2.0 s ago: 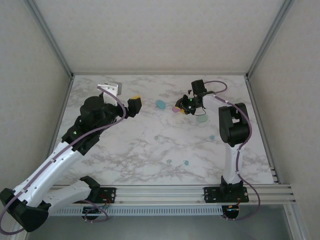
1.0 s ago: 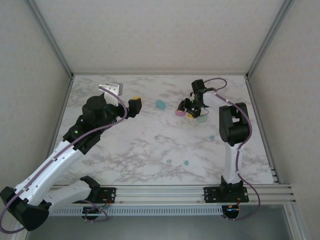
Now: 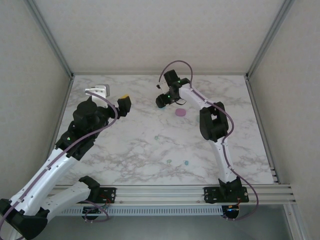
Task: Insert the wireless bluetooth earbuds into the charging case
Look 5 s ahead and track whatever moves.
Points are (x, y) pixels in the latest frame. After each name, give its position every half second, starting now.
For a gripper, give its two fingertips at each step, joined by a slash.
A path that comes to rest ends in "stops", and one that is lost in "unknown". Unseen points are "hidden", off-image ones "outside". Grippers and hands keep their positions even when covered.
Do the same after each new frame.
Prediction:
blue charging case: (161, 104) hidden hidden hidden hidden (162, 103) (162, 100) (163, 95) (163, 92) (163, 92) (162, 96)
robot's left gripper: (104, 95)/(124, 95) (103, 95)/(124, 96) (103, 96)/(124, 96) (100, 97)/(119, 95) (134, 92)/(145, 91) (154, 96)/(161, 96) (159, 100)/(163, 100) (159, 97)/(161, 96) (159, 92)/(160, 91) stops
robot's right gripper: (159, 105)/(167, 101) (159, 108)/(166, 103) (158, 107)/(164, 103) (160, 111)/(164, 108) (158, 109)/(161, 103) (158, 108)/(161, 102) (158, 105)/(162, 99) (164, 110)/(170, 100) (165, 104)/(171, 92) (162, 99)/(166, 89) (162, 98)/(165, 90)

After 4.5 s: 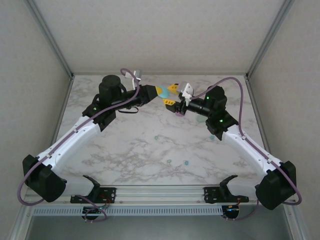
blue charging case: (163, 92) (162, 96) (160, 100) (159, 104) stops
robot's left gripper: (159, 92)/(160, 91) (159, 92)/(161, 91) (145, 92)/(153, 98) (153, 101)/(158, 113) (157, 101)/(160, 111) (157, 102)/(160, 112) (157, 103)/(159, 110) stops
robot's right gripper: (162, 100)/(167, 90) (162, 98)/(165, 90) (162, 100)/(164, 93) (162, 108)/(162, 102) (162, 110)/(162, 103) (162, 109)/(162, 103) (162, 109)/(161, 103) (162, 109)/(161, 102) (162, 109)/(161, 103) (162, 110)/(162, 101) (162, 108)/(163, 97)

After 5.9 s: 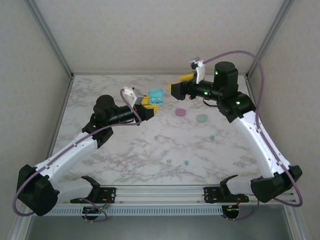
blue charging case: (156, 97) (154, 94) (152, 94) (151, 94) stops
blue earbud: (212, 137) (212, 137) (212, 137) (211, 137) (208, 136) (207, 136) (208, 139) (208, 142) (209, 144) (209, 145) hidden
robot's left gripper: (155, 101)/(158, 105) (152, 97)/(155, 101) (151, 97)/(154, 102) (150, 98)/(154, 102) stops
robot's right gripper: (169, 86)/(179, 79) (200, 115)/(211, 122) (211, 132)/(219, 137) (206, 133)/(213, 137) (198, 129)/(205, 133) (201, 128)/(208, 131) (200, 134)/(207, 137) (202, 139)/(210, 142) (205, 141)/(214, 144) (199, 143)/(208, 147) (194, 137)/(202, 141)

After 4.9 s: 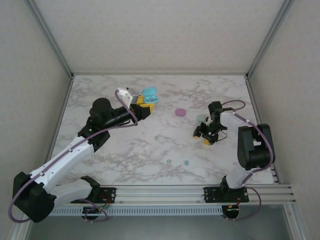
blue earbud: hidden (206, 140) (206, 140) (206, 141) (206, 141) (206, 142) (206, 141) (206, 140) (200, 133) (189, 118) (182, 112)
robot's right gripper: (195, 138)/(203, 142) (198, 132)/(207, 135) (200, 136)/(208, 137) (200, 138)/(207, 139) (200, 138)/(207, 139) (200, 140)/(207, 142) (202, 138)/(208, 139) (203, 139)/(208, 140) (205, 140)/(207, 140) (190, 119)/(192, 120) (178, 103)/(178, 104)

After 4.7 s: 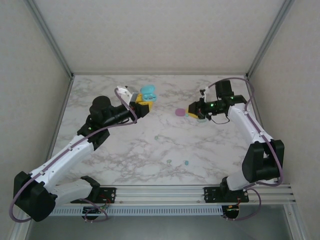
blue charging case: (148, 94) (150, 97) (153, 100) (154, 101) (156, 101) (157, 101) (157, 100) (157, 98) (154, 96) (149, 94) (149, 94)
blue earbud: (187, 116) (179, 111) (171, 106) (167, 104) (163, 104) (161, 104) (161, 104) (160, 102) (157, 99) (153, 97) (153, 97)
robot's left gripper: (147, 97)/(151, 101) (144, 97)/(148, 101) (147, 101)/(151, 106) (154, 105)/(157, 111) (155, 104)/(158, 109) (155, 103)/(158, 108) (156, 103)/(159, 108) (156, 102)/(159, 107) (153, 99)/(156, 104) (147, 96)/(151, 101) (147, 97)/(151, 102)
robot's right gripper: (186, 112)/(187, 113) (176, 102)/(176, 103) (173, 99)/(173, 101) (164, 101)/(164, 102) (161, 101)/(162, 102) (161, 99)/(162, 100) (161, 100)/(163, 101) (161, 100)/(165, 101) (182, 102)/(189, 104) (187, 158)/(194, 161) (182, 163)/(188, 165)

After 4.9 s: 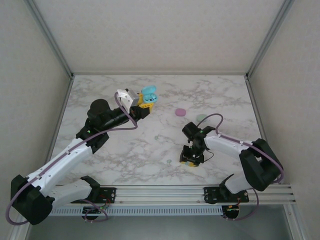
blue earbud: (186, 163) (186, 157) (187, 151) (187, 152) (187, 150) (186, 148) (185, 147) (182, 147) (180, 147) stops
robot's right gripper: (182, 163)/(188, 165) (182, 159)/(186, 160) (182, 150)/(186, 150) (185, 152)/(191, 153) (181, 151)/(187, 153) (182, 149)/(188, 150) (179, 145)/(187, 146) (177, 146)/(183, 147) (176, 146)/(182, 147) stops

